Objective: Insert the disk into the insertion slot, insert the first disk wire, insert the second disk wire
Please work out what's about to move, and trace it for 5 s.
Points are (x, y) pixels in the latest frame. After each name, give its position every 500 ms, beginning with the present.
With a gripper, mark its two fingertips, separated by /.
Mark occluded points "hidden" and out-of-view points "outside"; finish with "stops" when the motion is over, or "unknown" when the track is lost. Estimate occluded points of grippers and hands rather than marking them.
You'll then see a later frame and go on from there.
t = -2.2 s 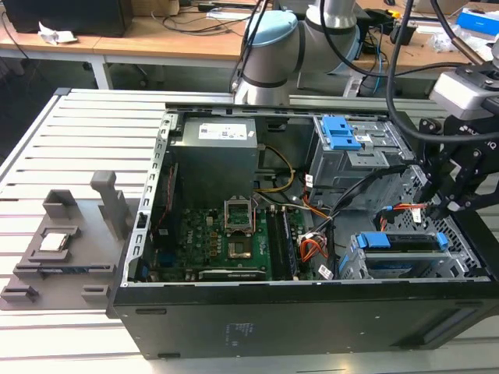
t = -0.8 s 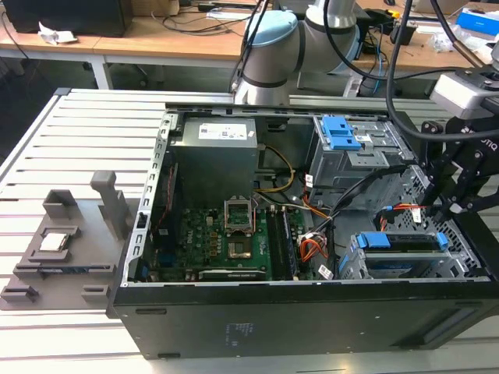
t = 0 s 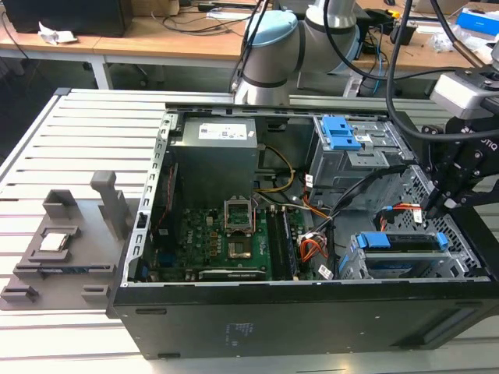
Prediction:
multicolored disk power wire: (411, 208) (411, 208) (410, 208) (409, 208) (398, 207) (388, 205) (384, 205) (384, 205) (384, 205) (384, 203) (384, 200)
gripper: (434, 206)/(438, 210) (434, 206)/(438, 210) (434, 206)/(438, 210) (433, 206)/(437, 210) (420, 207)/(424, 211) (408, 207)/(412, 211) (404, 207)/(408, 211) (404, 207)/(407, 211) (403, 207)/(406, 211) (400, 202)/(402, 206) (400, 197)/(403, 201)

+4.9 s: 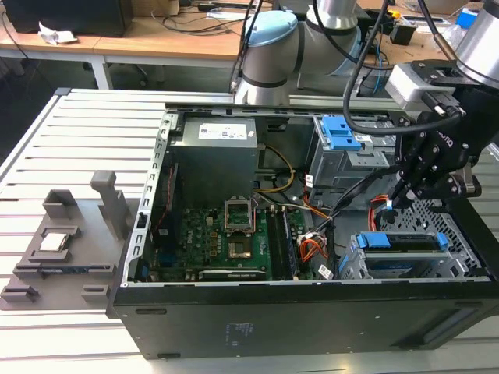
multicolored disk power wire: (384, 200) (384, 200) (385, 200) (386, 200) (389, 203) (392, 205) (394, 207) (395, 208) (396, 210) stops
gripper: (399, 197)/(402, 201) (402, 198)/(404, 202) (402, 198)/(405, 202) (404, 198)/(407, 202) (407, 201)/(410, 205) (409, 205)/(412, 209) (412, 209)/(414, 213) (414, 212)/(416, 216) (415, 214)/(418, 219) (417, 217)/(420, 222) (418, 220)/(421, 224)

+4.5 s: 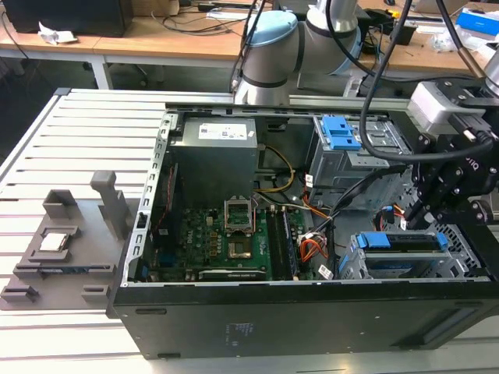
gripper: (417, 217)/(420, 222) (418, 220)/(421, 224) (419, 221)/(422, 226) (420, 222)/(423, 227) (420, 223)/(422, 228) (419, 224)/(422, 229) (420, 225)/(423, 230) (420, 226)/(423, 231) stops

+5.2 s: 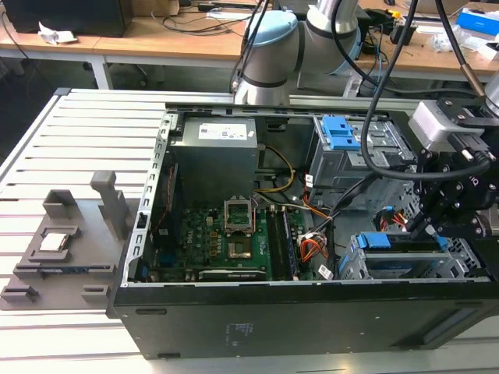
gripper: (419, 230)/(422, 234) (418, 230)/(421, 234) (418, 227)/(423, 236) (424, 219)/(429, 228) (428, 211)/(434, 221) (432, 211)/(432, 212) (434, 209)/(434, 209) (434, 208)/(434, 208) (434, 208)/(434, 208) (434, 208)/(434, 208) (430, 201)/(439, 215)

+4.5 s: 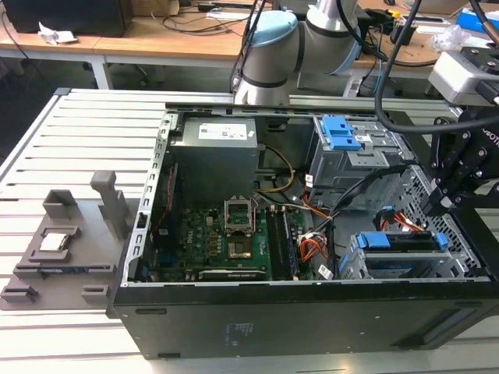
gripper: (434, 208)/(434, 208) (430, 201)/(439, 215) (424, 201)/(432, 215) (419, 201)/(428, 215) (415, 201)/(423, 215) (408, 202)/(416, 215) (402, 202)/(410, 216) (394, 198)/(402, 212) (386, 195)/(392, 208) (381, 200)/(388, 212) (380, 205)/(387, 217)

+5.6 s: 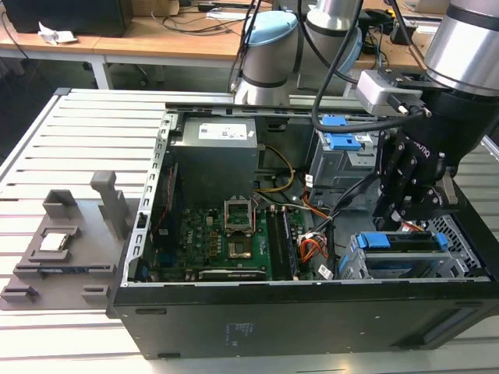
black disk data wire with blue plug: (381, 220) (381, 221) (382, 222) (382, 222) (383, 223) (384, 224) (385, 225) (387, 227) (390, 228) (394, 229) (398, 231)
gripper: (383, 214)/(390, 226) (384, 216)/(392, 228) (386, 219)/(394, 231) (388, 223)/(391, 227) (389, 224)/(390, 226) (388, 224)/(390, 226) (390, 226)/(391, 229) (393, 224)/(395, 227) (397, 225)/(398, 228) (401, 226)/(402, 229) (405, 228)/(407, 230)

